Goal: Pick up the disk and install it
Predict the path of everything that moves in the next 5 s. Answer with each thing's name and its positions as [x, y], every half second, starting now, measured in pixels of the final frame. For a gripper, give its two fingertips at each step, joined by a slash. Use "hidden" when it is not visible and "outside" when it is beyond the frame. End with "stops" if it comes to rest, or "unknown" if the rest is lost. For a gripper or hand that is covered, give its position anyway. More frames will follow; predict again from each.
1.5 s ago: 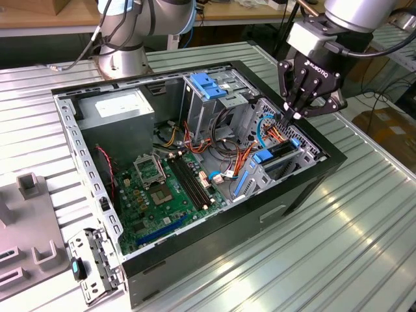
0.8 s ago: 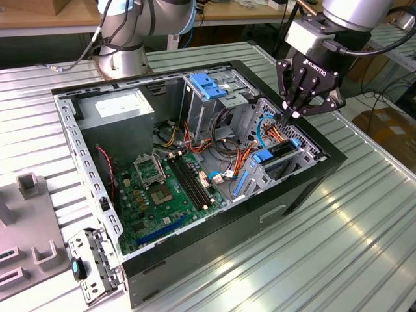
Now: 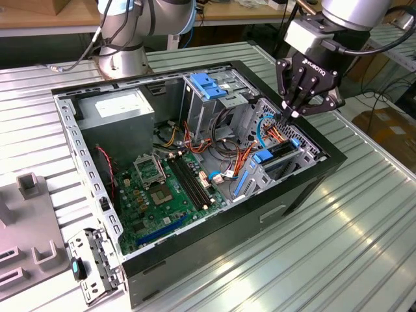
gripper: [287, 121]/[287, 121] [281, 115]/[281, 115] [280, 112]/[281, 112] [281, 112]/[281, 112] [280, 112]/[285, 116] [280, 114]/[286, 118] [278, 114]/[283, 118] [277, 119]/[282, 122] [279, 122]/[282, 124] [279, 127]/[282, 128] [277, 128]/[279, 130]

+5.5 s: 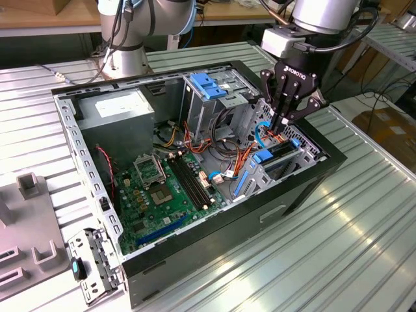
gripper: [277, 128]/[279, 130] [277, 128]/[279, 130] [277, 129]/[279, 130] [281, 136]/[283, 138] [280, 137]/[282, 139] stops

